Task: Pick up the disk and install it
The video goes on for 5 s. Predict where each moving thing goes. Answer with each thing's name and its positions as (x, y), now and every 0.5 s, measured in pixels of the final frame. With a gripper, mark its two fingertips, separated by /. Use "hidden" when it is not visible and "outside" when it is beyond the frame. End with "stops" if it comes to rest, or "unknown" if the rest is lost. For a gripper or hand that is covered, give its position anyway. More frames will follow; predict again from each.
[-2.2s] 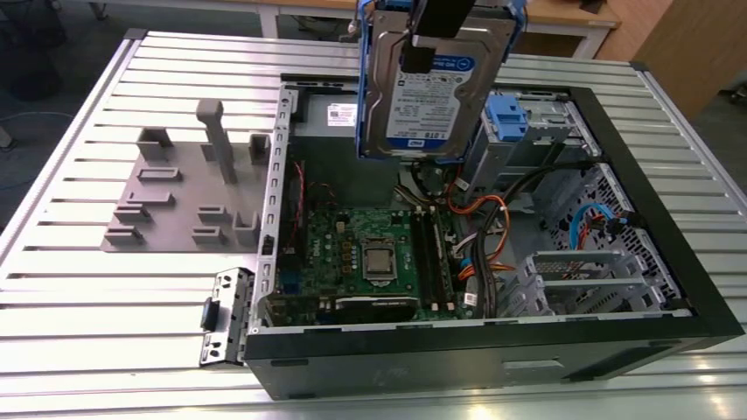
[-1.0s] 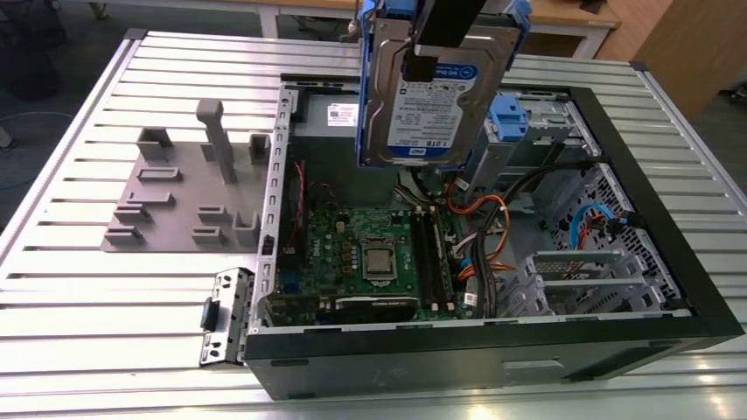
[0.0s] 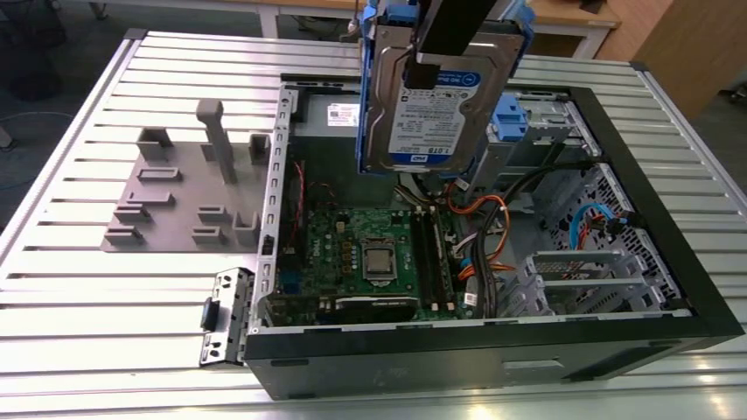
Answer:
hard disk in blue caddy: (435, 91) (436, 94) (438, 99) (439, 102) (444, 107) (449, 113) (455, 118) (461, 124) (472, 129) (490, 132) (503, 133)
gripper: (414, 60)/(417, 81) (415, 63)/(418, 85) (416, 67)/(419, 89) (417, 71)/(420, 94) (418, 75)/(421, 98) (419, 79)/(423, 103) (421, 86)/(425, 111) (428, 94)/(432, 120) (448, 98)/(454, 124) (468, 100)/(475, 126) (483, 102)/(491, 129)

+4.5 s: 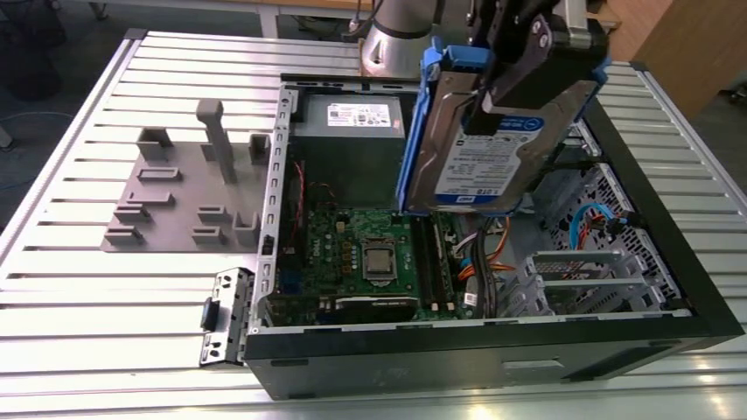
hard disk in blue caddy: (490, 132) (503, 133) (516, 135) (527, 137) (537, 139) (549, 140) (562, 142) (576, 144) (593, 148) (610, 153) (623, 163)
gripper: (468, 100)/(475, 126) (483, 102)/(491, 129) (495, 104)/(504, 130) (507, 106)/(517, 133) (519, 108)/(529, 134) (531, 110)/(541, 137) (543, 112)/(555, 139) (557, 114)/(569, 140) (573, 116)/(586, 143) (593, 120)/(607, 147) (606, 128)/(621, 156)

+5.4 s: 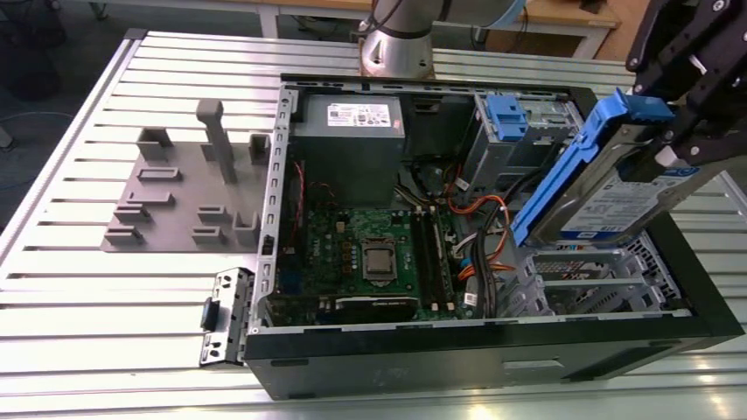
hard disk in blue caddy: (630, 174) (638, 182) (644, 189) (648, 194) (652, 199) (656, 204) (657, 208) (655, 210) (652, 213) (650, 216) (646, 219)
gripper: (612, 136)/(627, 165) (627, 152)/(642, 184) (634, 156)/(649, 187) (649, 162)/(665, 193) (655, 171)/(671, 203) (661, 174)/(677, 206) (662, 175)/(678, 206) (662, 175)/(678, 206) (659, 178)/(675, 209) (654, 183)/(669, 214) (647, 190)/(662, 221)

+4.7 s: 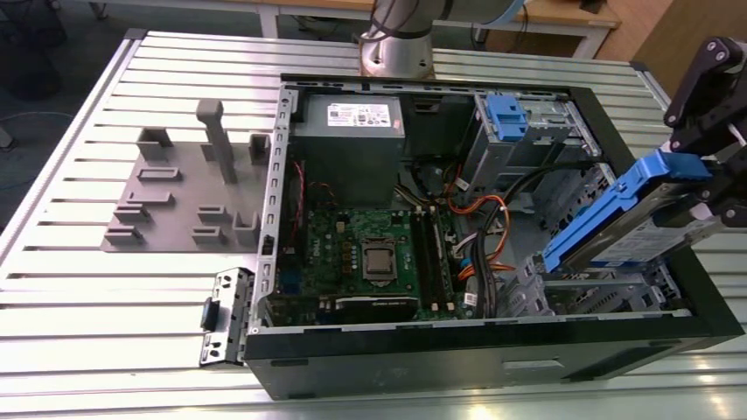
hard disk in blue caddy: (649, 217) (644, 221) (639, 225) (635, 229) (631, 232) (627, 235) (624, 237) (621, 239) stops
gripper: (652, 186)/(667, 217) (645, 192)/(660, 223) (641, 196)/(656, 226) (636, 200)/(650, 230) (632, 205)/(645, 234) (628, 209)/(641, 238) (626, 210)/(639, 240) (625, 212)/(637, 241) (623, 213)/(636, 242) stops

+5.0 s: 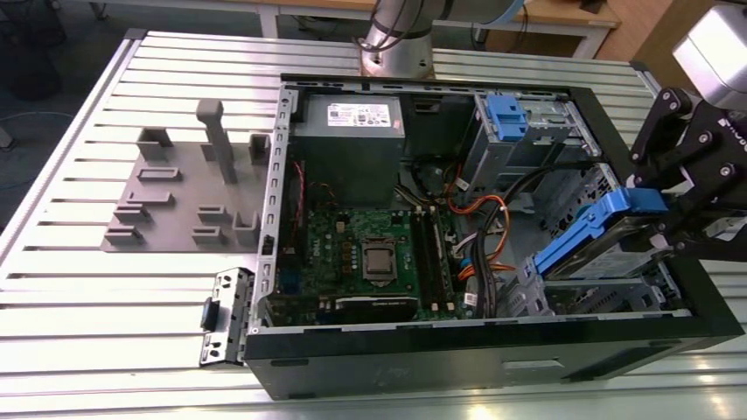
hard disk in blue caddy: (616, 241) (616, 242) (611, 247) (599, 259) (586, 271) (573, 282) (568, 287) stops
gripper: (620, 216)/(633, 245) (620, 216)/(633, 245) (620, 215)/(633, 246) (619, 212)/(635, 249) (619, 213)/(634, 248) (622, 223)/(629, 238) (626, 230)/(626, 231) (626, 230)/(626, 231) (627, 231)/(627, 231) (632, 232)/(632, 232) (636, 232)/(636, 233)

